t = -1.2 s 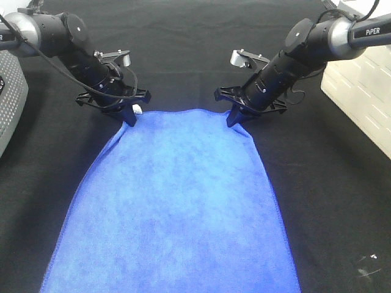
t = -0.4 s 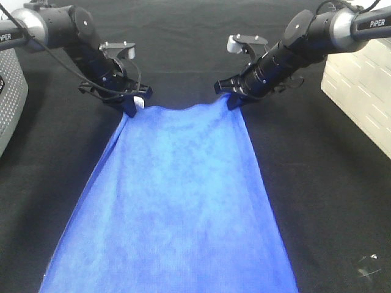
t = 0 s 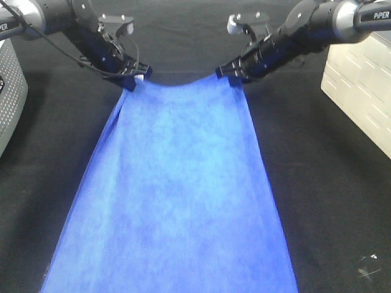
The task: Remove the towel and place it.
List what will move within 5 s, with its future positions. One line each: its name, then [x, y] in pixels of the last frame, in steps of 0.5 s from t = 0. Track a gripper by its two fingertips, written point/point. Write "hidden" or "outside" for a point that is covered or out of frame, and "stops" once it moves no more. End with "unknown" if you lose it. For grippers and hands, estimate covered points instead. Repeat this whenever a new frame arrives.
blue towel: [175, 201] [177, 187] [177, 181] [177, 186] [177, 191] stops
left gripper: [131, 91]/[134, 89] [130, 66]/[134, 63] [129, 59]/[133, 56] [129, 67]/[133, 65] [129, 78]/[133, 76] [133, 91]/[138, 88] [134, 82]/[143, 79] [71, 46]/[112, 55] [20, 20]/[50, 25] [1, 19]/[31, 22] outside
right gripper: [230, 84]/[233, 86] [236, 57]/[239, 59] [238, 51]/[241, 53] [236, 61]/[239, 64] [235, 71]/[238, 73] [232, 82]/[237, 84] [225, 78]/[239, 80] [241, 47]/[274, 46] [307, 13]/[348, 18] outside outside

